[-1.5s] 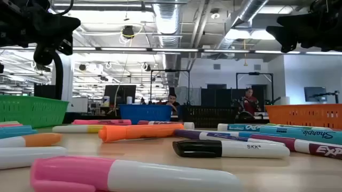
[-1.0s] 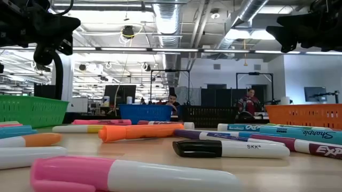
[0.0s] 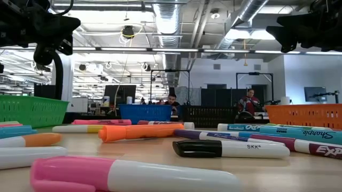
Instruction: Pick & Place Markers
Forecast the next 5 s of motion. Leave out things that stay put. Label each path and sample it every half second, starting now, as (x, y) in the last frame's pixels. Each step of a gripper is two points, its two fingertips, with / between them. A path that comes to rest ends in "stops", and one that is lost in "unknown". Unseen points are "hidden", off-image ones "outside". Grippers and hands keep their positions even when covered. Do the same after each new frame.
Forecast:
magenta Expo marker: (166, 125) (166, 125) (166, 125) (166, 125) (166, 125) (166, 125) (166, 125) (166, 125) (166, 125) (166, 125) (179, 118)
robot's left gripper: (79, 23)/(79, 22) (79, 23)/(79, 22) (79, 23)/(79, 22) (79, 22)/(79, 22) (79, 19)/(78, 19) (81, 12)/(80, 11) (92, 4)/outside (135, 4)/outside outside (131, 9)/(128, 1) (128, 18)/(126, 11)
robot's right gripper: (276, 20)/(265, 28) (276, 20)/(265, 28) (276, 20)/(265, 28) (276, 20)/(265, 28) (276, 20)/(265, 28) (277, 16)/(266, 24) (272, 5)/(266, 14) (214, 38)/(211, 45) (163, 93)/(165, 96) (151, 124)/(154, 124) (145, 126)/(146, 126)

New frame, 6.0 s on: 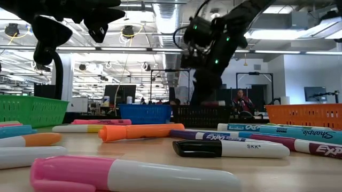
green Expo marker: (298, 129) (298, 129) (298, 129) (298, 129) (298, 129) (283, 120) (246, 98) (209, 76) (200, 104) hidden hidden
robot's left gripper: (124, 13)/(120, 4) (124, 13)/(120, 4) (125, 12)/(121, 4) (131, 6)/outside (146, 28)/(144, 21) (149, 20)/(147, 13) (147, 18)/(145, 10) (147, 18)/(145, 10) (146, 18)/(144, 11) (146, 19)/(143, 11) (139, 11)/(135, 2)
robot's right gripper: (187, 108)/(188, 108) (187, 116)/(188, 115) (196, 105)/(197, 104) (246, 64)/(245, 66) (260, 92)/(264, 95) (273, 127)/(278, 128) (276, 134)/(278, 134) (202, 71)/(204, 71) (191, 107)/(191, 106) (191, 106)/(191, 104) (221, 68)/(217, 70)

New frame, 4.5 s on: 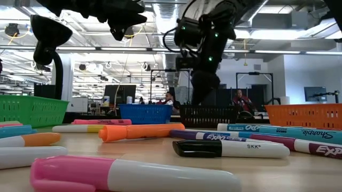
teal Sharpie highlighter: (306, 135) (306, 135) (306, 135) (303, 135) (300, 135) stops
robot's left gripper: (146, 19)/(143, 11) (139, 11)/(135, 2) (134, 8)/outside (135, 10)/outside (136, 10)/outside (136, 10)/outside (135, 10)/outside (135, 10)/outside (135, 10)/outside (130, 29)/(126, 21) (133, 32)/(128, 23)
robot's right gripper: (191, 106)/(191, 104) (221, 68)/(217, 70) (276, 98)/(272, 101) (290, 135)/(282, 135) (279, 139)/(276, 138) (215, 71)/(215, 71) (223, 112)/(222, 111) (219, 102)/(217, 100) (267, 50)/(259, 53) outside outside

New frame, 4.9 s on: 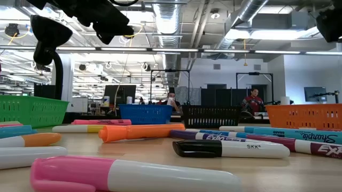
red Expo marker: hidden hidden hidden hidden (285, 104) (218, 89) (211, 105) hidden hidden hidden hidden
robot's left gripper: (132, 32)/(128, 23) (133, 31)/(129, 22) (136, 36)/(134, 28) (136, 36)/(134, 28) (137, 36)/(134, 28) (137, 35)/(134, 27) (139, 31)/(136, 23) (140, 28)/(138, 20) (141, 26)/(139, 17) (146, 12)/(144, 2) (135, 15)/outside
robot's right gripper: outside outside outside outside (248, 102)/(249, 102) (199, 79)/(199, 78) (200, 106)/(199, 105) (193, 96)/(193, 92) (194, 66)/(191, 64) (202, 39)/(197, 45) (204, 37)/(199, 43)

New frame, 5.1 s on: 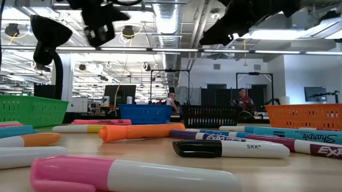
pink Sharpie highlighter: (102, 123) (102, 123) (102, 123) (116, 111) (131, 98) (145, 86) (139, 111) (139, 119) stops
robot's left gripper: (125, 20)/outside (116, 89)/(115, 85) (115, 124)/(115, 126) (115, 121)/(116, 122) (136, 71)/(136, 71) (154, 85)/(155, 87) (149, 107)/(149, 109) (157, 88)/(157, 91) (140, 51)/(135, 44) (43, 93)/(27, 81) outside
robot's right gripper: (203, 37)/(199, 42) (201, 33)/(197, 39) (202, 33)/(198, 40) (202, 33)/(198, 40) (201, 33)/(198, 40) (199, 34)/(197, 41) (199, 35)/(197, 42) (200, 35)/(197, 42) (194, 51)/(192, 56) (185, 61)/(184, 65) (183, 59)/(182, 64)

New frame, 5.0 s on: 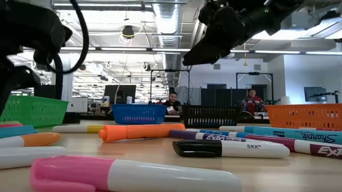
coral pink highlighter: (6, 127) (50, 102) (94, 77) (126, 72) (139, 99) (137, 106) (135, 113) (134, 118) stops
pale green highlighter: (6, 124) (16, 125) (25, 126) (30, 126) (26, 126) (27, 127) (28, 127) (29, 127) (29, 123) (43, 105) (110, 91)
robot's left gripper: outside (14, 137)/(7, 137) (118, 54)/(118, 51) (133, 72)/(135, 72) (147, 99)/(148, 101) (146, 105)/(147, 108) (114, 77)/(114, 72) (55, 107)/(54, 104) (46, 132)/(45, 133) (87, 97)/(88, 96) (144, 70)/(145, 70)

